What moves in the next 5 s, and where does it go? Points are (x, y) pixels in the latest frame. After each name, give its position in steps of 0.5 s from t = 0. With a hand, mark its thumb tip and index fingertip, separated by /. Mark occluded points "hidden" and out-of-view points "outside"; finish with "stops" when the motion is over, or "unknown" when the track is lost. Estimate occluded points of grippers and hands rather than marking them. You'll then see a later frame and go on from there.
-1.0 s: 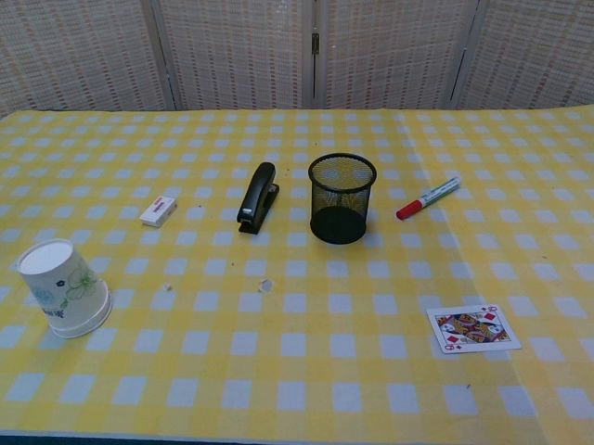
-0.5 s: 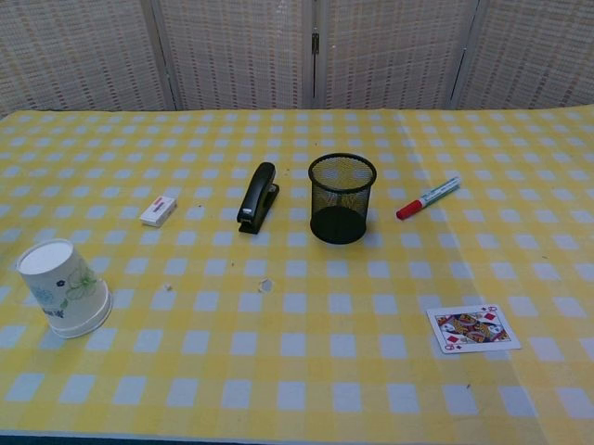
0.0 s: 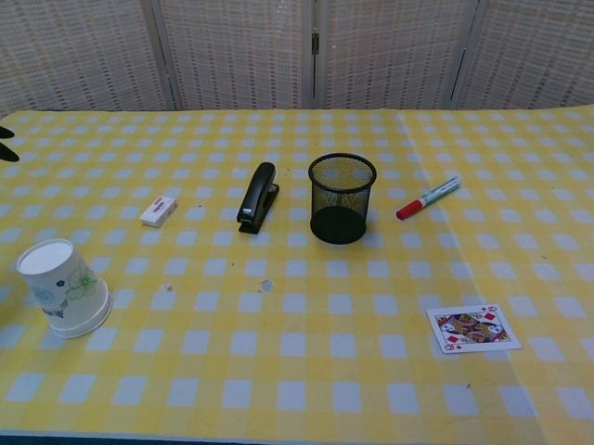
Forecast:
white floral paper cup: (64, 286) (64, 286) (64, 286) (64, 286) (64, 286) (64, 286) (65, 284) (64, 271) (54, 220) (21, 210) (1, 245)
white floral paper cup: (67, 292) (67, 292) (67, 292) (67, 292) (67, 292) (67, 292) (68, 292) (73, 290) (79, 287) stops
black five-fingered robot hand: (0, 232)/(18, 159) (0, 267)/(68, 203) (11, 282)/(80, 222) (20, 288)/(87, 233) (23, 289)/(87, 240) (28, 283)/(85, 244) (31, 279)/(82, 246) (30, 266)/(79, 234) (15, 216)/(68, 182) (4, 206)/(30, 170) (0, 243)/(6, 207)

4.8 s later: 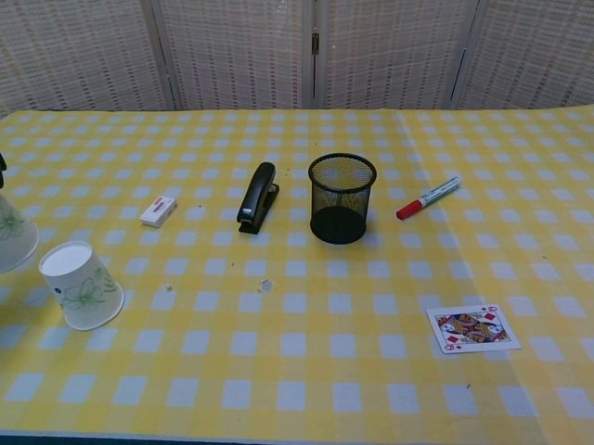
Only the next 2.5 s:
white floral paper cup: (0, 226) (4, 273) (18, 276) (19, 281) stops
black five-fingered robot hand: (0, 224)/(0, 187) (0, 271)/(16, 235) (0, 276)/(32, 242) (0, 262)/(33, 213) (0, 250)/(33, 189) outside

